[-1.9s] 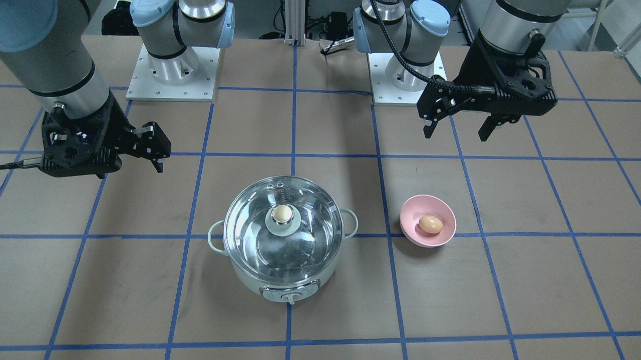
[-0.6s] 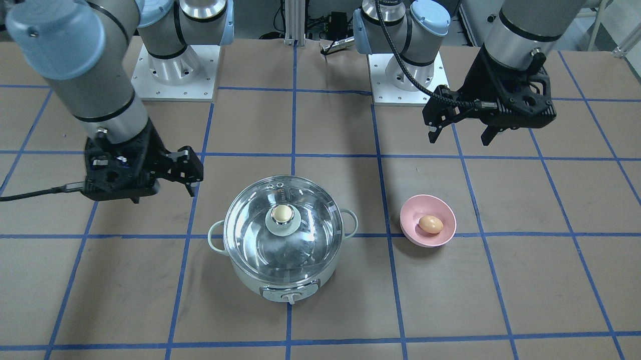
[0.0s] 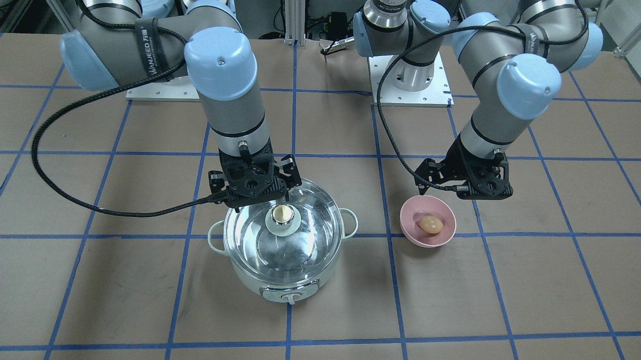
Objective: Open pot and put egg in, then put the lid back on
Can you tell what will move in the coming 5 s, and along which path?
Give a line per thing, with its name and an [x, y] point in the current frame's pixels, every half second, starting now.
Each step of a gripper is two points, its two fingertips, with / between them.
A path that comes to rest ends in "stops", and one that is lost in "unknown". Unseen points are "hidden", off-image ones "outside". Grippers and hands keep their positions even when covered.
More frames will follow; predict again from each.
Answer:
glass pot lid with knob: [283, 228] [284, 228] [285, 229] [285, 229] [269, 229] [214, 225] [149, 220] [84, 215] [74, 213] stops
robot's left gripper: [459, 196]/[421, 196] [449, 215]/[414, 215] [447, 215]/[412, 216] [447, 212]/[412, 212] [444, 211]/[409, 210] [441, 210]/[407, 208] [443, 212]/[409, 211] [444, 220]/[410, 220] [440, 221]/[407, 221] [442, 221]/[408, 222] [435, 220]/[402, 220]
robot's right gripper: [291, 199]/[247, 209] [302, 203]/[259, 213] [304, 207]/[263, 217] [298, 212]/[276, 218] [292, 209]/[268, 215] [186, 198]/[157, 204] [91, 195]/[60, 198] [84, 194]/[53, 197] [83, 193]/[53, 196] [87, 194]/[57, 197] [90, 194]/[60, 196]

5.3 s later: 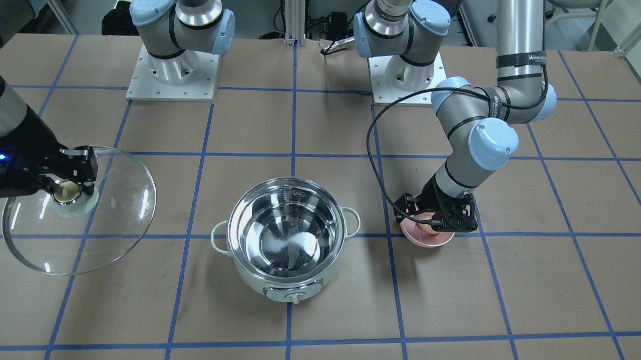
robot's left gripper: [432, 220]/[399, 220] [438, 220]/[404, 220] [448, 218]/[413, 220] [453, 221]/[419, 223] [455, 221]/[421, 224] [454, 221]/[420, 224] [455, 220]/[421, 223] [448, 220]/[420, 223] [445, 220]/[418, 223] stops

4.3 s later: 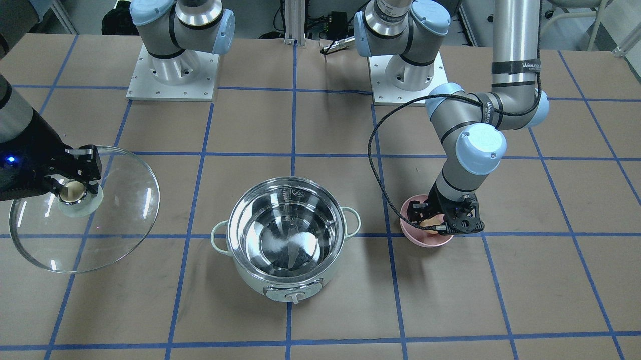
glass pot lid with knob: [84, 210] [85, 210] [85, 211] [85, 211] [87, 211] [88, 211] [89, 211] [90, 211] [95, 214] stops
brown egg: [431, 224] [431, 224] [431, 224] [430, 221] [429, 211] [428, 201] [407, 199] [369, 202] [327, 215] [289, 228] [289, 229]
robot's left gripper: [444, 221]/[417, 224] [442, 222]/[415, 224] [438, 223]/[416, 225] [437, 223]/[415, 225] [441, 220]/[419, 222] [441, 198]/[419, 200] [430, 197]/[406, 199] [391, 198]/[364, 201] [322, 209]/[293, 212] [302, 225]/[274, 226] [305, 223]/[280, 225]
robot's right gripper: [96, 192]/[67, 197] [95, 193]/[66, 197] [96, 193]/[67, 198] [96, 194]/[67, 199] [97, 193]/[68, 198] [98, 193]/[70, 198] [99, 193]/[71, 198] [100, 193]/[71, 198] [102, 194]/[74, 199] [110, 200]/[83, 206] [109, 200]/[82, 206]

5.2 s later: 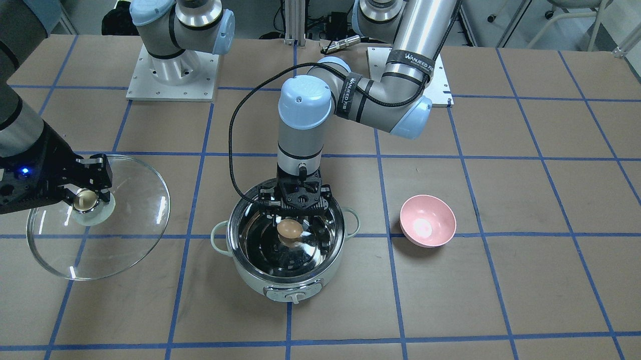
glass pot lid with knob: [98, 217] [128, 216] [157, 215] [187, 214] [226, 219] [263, 223] [271, 226] [280, 228] [284, 230] stops
brown egg: [289, 229] [284, 224] [279, 218] [273, 213] [274, 212] [275, 212] hidden hidden hidden hidden hidden
robot's left gripper: [309, 221]/[277, 223] [321, 193]/[280, 196] [370, 148]/[324, 149] [431, 132]/[384, 130] [452, 121]/[404, 118] [487, 125]/[441, 126] [490, 144]/[441, 150] [456, 149]/[406, 149] [453, 149]/[402, 148] [459, 148]/[408, 147] [465, 145]/[414, 145]
robot's right gripper: [108, 200]/[80, 206] [107, 200]/[79, 205] [128, 198]/[100, 205] [199, 190]/[173, 201] [245, 196]/[223, 209] [273, 201]/[254, 215] [286, 206]/[267, 221] [288, 210]/[270, 225] [289, 212]/[271, 227] stops

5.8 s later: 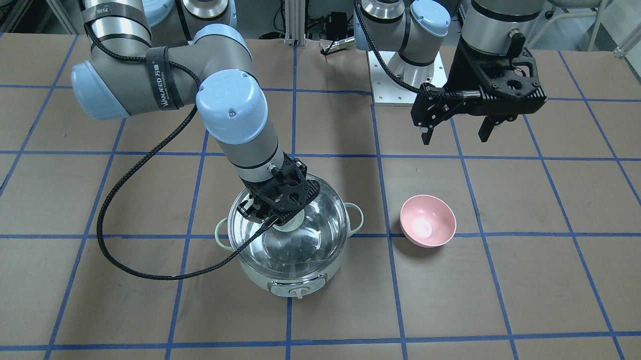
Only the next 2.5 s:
robot's left gripper: [479, 139]/[428, 142] [478, 139]/[426, 141] [468, 136]/[418, 137] [458, 133]/[409, 132] [469, 137]/[418, 137] [471, 137]/[420, 138]
robot's right gripper: [294, 204]/[276, 219] [294, 203]/[276, 218] [294, 204]/[277, 219] [298, 199]/[272, 222] [264, 187]/[223, 214] [141, 185]/[86, 201]

